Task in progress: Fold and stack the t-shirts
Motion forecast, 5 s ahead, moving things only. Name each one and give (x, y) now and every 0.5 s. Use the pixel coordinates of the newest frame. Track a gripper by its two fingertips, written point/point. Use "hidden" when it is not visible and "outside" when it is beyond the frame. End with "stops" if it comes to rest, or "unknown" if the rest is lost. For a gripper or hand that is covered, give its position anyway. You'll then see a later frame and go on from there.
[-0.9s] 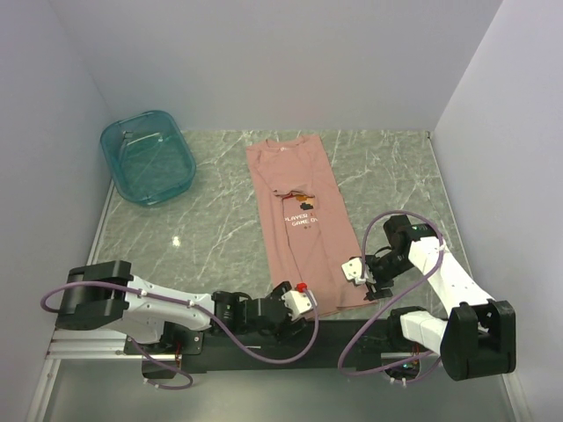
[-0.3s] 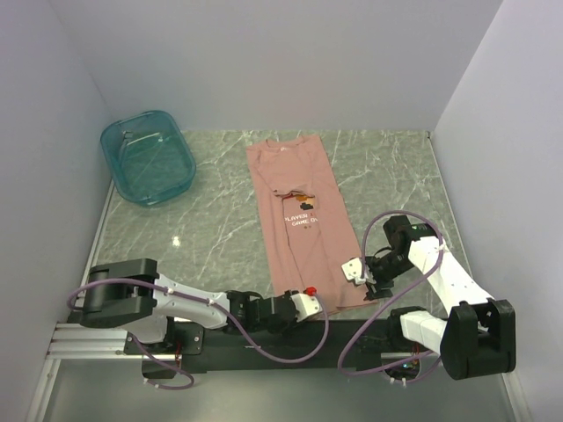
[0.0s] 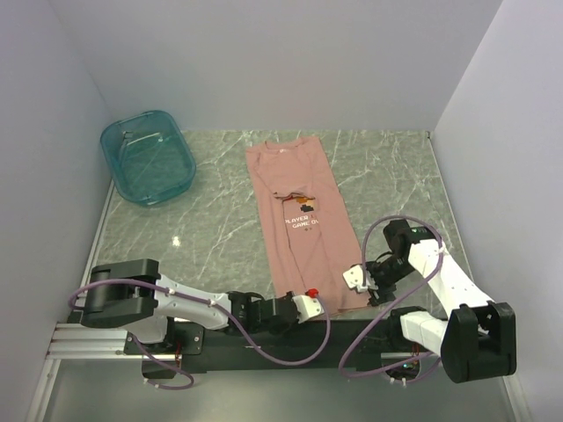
pink t-shirt: (304, 229) (304, 229) (304, 228) (303, 221) (300, 203) (300, 196) (299, 193) stops
robot's left gripper: (296, 314)/(296, 314) (297, 308)/(297, 308) (298, 308)/(298, 308) (293, 283)/(293, 283) (278, 218)/(278, 218) (276, 202)/(276, 202) (264, 187)/(278, 195) (262, 197)/(277, 217) (273, 232)/(279, 253) (275, 236)/(278, 245) (276, 242)/(277, 244)
robot's right gripper: (367, 304)/(357, 286) (368, 309)/(360, 297) (360, 299)/(360, 299) (350, 267)/(350, 267) (332, 207)/(332, 207) (329, 193)/(329, 193) (324, 183)/(332, 176) (347, 203)/(349, 188) (341, 235)/(339, 218) (344, 234)/(340, 219) (341, 237)/(340, 231)

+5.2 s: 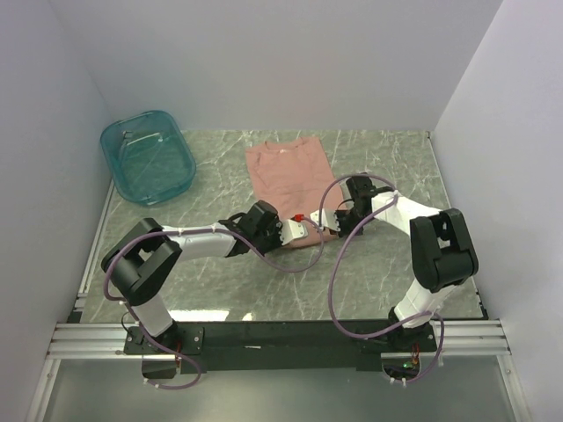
pink t-shirt: (296, 193) (299, 203) (299, 196) (296, 185) (295, 182) (293, 182) (292, 181) (293, 181) (368, 189) (388, 192) (392, 193)
robot's left gripper: (277, 245)/(277, 245) (279, 265)/(279, 265) (268, 189)/(268, 189) (258, 161)/(258, 161) (255, 163)/(255, 163) (222, 137)/(250, 141) (210, 178)/(237, 174) (201, 208)/(224, 201) (201, 217)/(223, 210) (201, 213)/(226, 206) (159, 215)/(182, 198)
robot's right gripper: (340, 234)/(340, 234) (349, 245)/(349, 245) (331, 177)/(331, 177) (319, 152)/(319, 152) (313, 149)/(313, 149) (312, 139)/(327, 134) (323, 169)/(335, 171) (326, 184)/(326, 184) (406, 193)/(406, 193) (419, 180)/(439, 176) (406, 175)/(433, 174)

